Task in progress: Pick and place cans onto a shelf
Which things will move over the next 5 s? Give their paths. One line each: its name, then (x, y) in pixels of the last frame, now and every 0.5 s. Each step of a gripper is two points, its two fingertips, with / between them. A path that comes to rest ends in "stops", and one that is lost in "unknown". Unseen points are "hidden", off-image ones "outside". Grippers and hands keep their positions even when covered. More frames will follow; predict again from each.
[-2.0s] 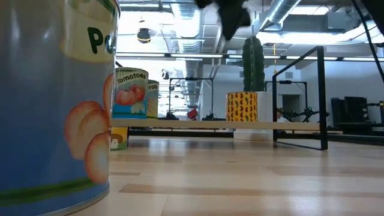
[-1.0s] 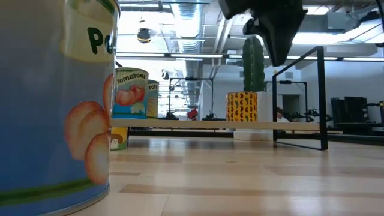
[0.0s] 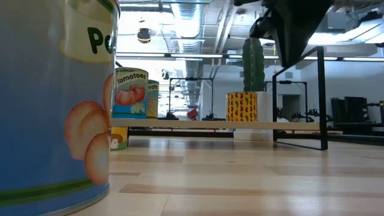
green dotted can: hidden hidden hidden hidden (115, 33) (188, 59) (188, 71) (204, 78) (216, 93) (220, 108) (221, 109)
robot's left gripper: outside outside outside outside (94, 17)/(94, 17) (180, 47)/(180, 47) (180, 61)/(180, 61) (200, 58)/(200, 58) (211, 86)/(211, 86) (220, 93)/(220, 93) (219, 57)/(220, 55)
robot's right gripper: (292, 65)/(285, 69) (297, 63)/(290, 67) (297, 63)/(290, 67) (305, 41)/(298, 45) outside outside outside outside stops

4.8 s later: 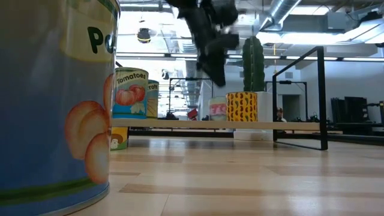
short light blue can: hidden hidden hidden hidden hidden hidden hidden hidden (247, 64) (253, 75) (263, 95)
robot's left gripper: (220, 88)/(221, 87) (183, 37)/(183, 33) (102, 30)/(101, 25) (102, 30)/(104, 23) (107, 25)/(110, 17) (107, 25)/(110, 17) (107, 25)/(109, 17) (111, 28)/(113, 20) (116, 29)/(118, 22) (118, 31)/(120, 25) (119, 33)/(122, 27)
robot's right gripper: outside outside outside outside outside outside outside (291, 26)/(291, 26) (252, 56)/(252, 56) (237, 64)/(237, 64) (260, 89)/(260, 89)

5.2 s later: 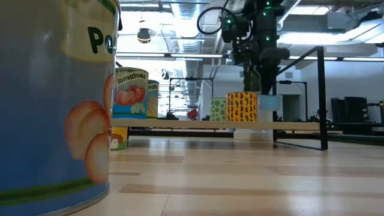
short light blue can: (267, 103) (266, 107) (265, 112) (265, 115) stops
robot's left gripper: (119, 33)/(122, 27) (120, 33)/(123, 27) (120, 33)/(123, 27) (124, 23)/(127, 15) (78, 48)/(76, 39) (71, 96)/(62, 104) (113, 106)/(109, 113) (132, 120)/(135, 124) (127, 126)/(131, 129) (34, 82)/(16, 86) outside
robot's right gripper: (264, 96)/(264, 96) (260, 102)/(260, 103) (261, 102)/(260, 103) (250, 68)/(249, 70) (279, 2)/(278, 7) outside outside outside outside outside outside

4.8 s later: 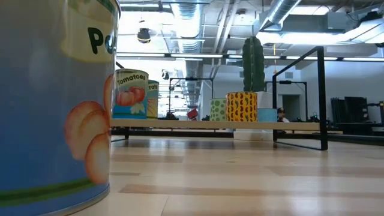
short light blue can: (265, 115) (265, 115) (265, 115) (265, 115) (265, 115) (265, 115) (263, 115) (261, 115) (258, 115) stops
short yellow mushrooms can: hidden hidden hidden hidden (125, 10) (211, 34) (243, 58) (257, 81) (270, 105) (273, 113) (272, 113)
orange chili-patterned can: (242, 107) (242, 107) (242, 107) (242, 107) (242, 107) (242, 107) (239, 107) (236, 107) (233, 107) stops
robot's left gripper: (17, 69)/outside outside (7, 101)/outside (10, 130)/outside (51, 29)/(50, 29) (217, 8)/(217, 8) (274, 37)/(274, 37) (293, 82)/(293, 82) (276, 96)/(276, 96) (276, 92)/(278, 91) outside

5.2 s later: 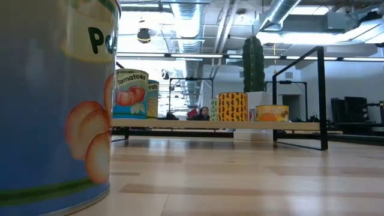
large blue peaches can: (48, 103) (48, 103) (48, 103) (48, 103) (48, 103) (53, 103) (69, 21) (160, 38) (180, 68) (179, 89) (178, 93)
robot's right gripper: outside outside outside outside outside/(119, 40) (95, 20)/(120, 64) outside (185, 16)/(185, 16) (179, 52)/(179, 52) (184, 72)/(184, 72) (181, 73)/(182, 74)

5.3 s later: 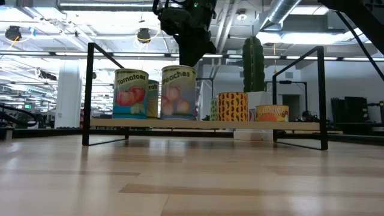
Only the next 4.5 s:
robot's left gripper: outside outside outside outside outside outside outside outside outside (85, 5)/outside
robot's right gripper: (182, 74)/(184, 75) (176, 37)/(179, 40) (183, 73)/(184, 73) (181, 70)/(182, 71) outside outside outside outside outside outside

